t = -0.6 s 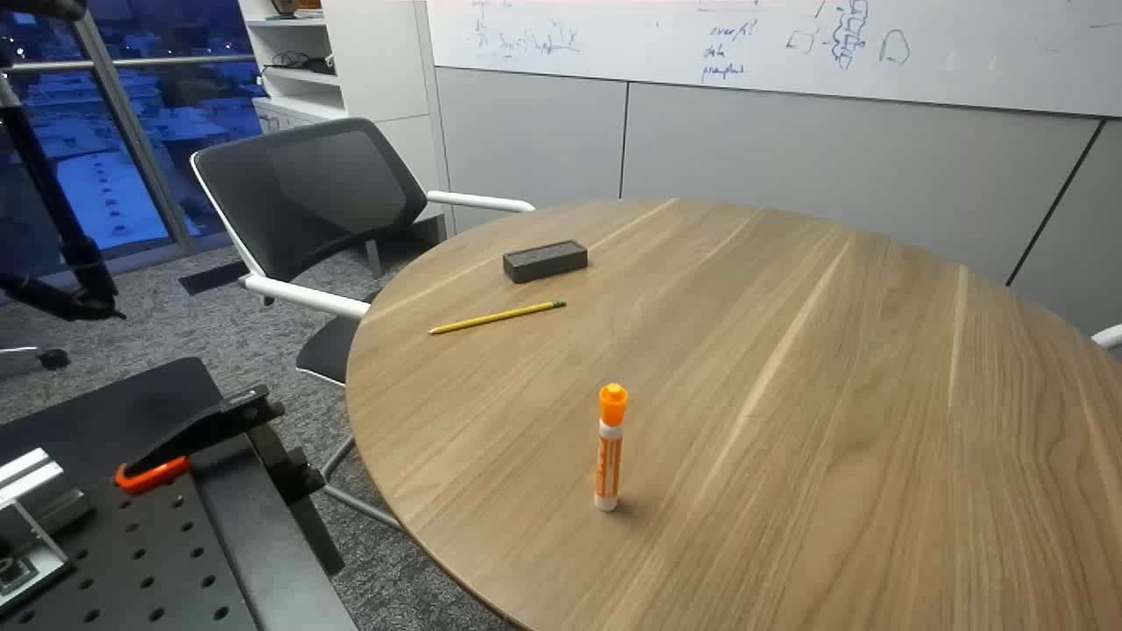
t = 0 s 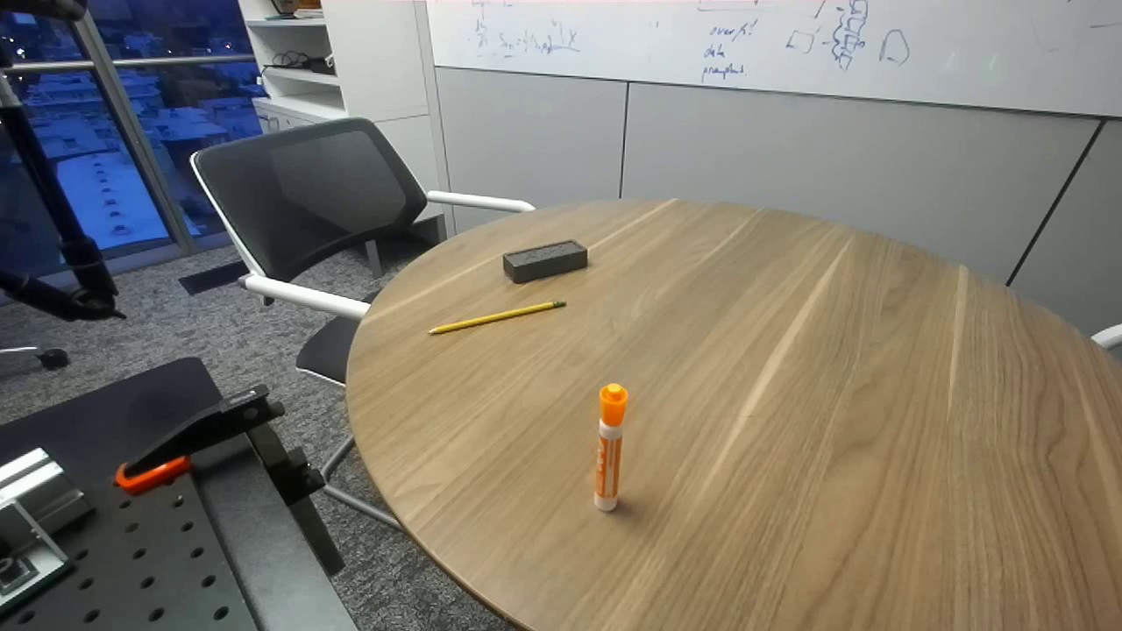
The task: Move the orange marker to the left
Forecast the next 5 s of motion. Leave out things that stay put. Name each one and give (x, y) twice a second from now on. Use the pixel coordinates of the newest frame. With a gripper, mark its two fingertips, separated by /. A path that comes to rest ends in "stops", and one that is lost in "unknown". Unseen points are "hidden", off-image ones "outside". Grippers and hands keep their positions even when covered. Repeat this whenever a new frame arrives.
orange marker: (608, 449) (608, 449) (608, 449) (608, 449) (608, 449) (607, 449) (608, 447) (523, 378) (454, 326) (447, 327) (441, 328)
gripper: outside outside (603, 286)/(513, 248) (679, 408)/(592, 345) (651, 457)/(584, 387) (633, 460)/(593, 412) (624, 449)/(611, 434) (564, 360)/(552, 348) (402, 294)/(396, 283) (409, 291)/(407, 281) (439, 324)/(437, 314)

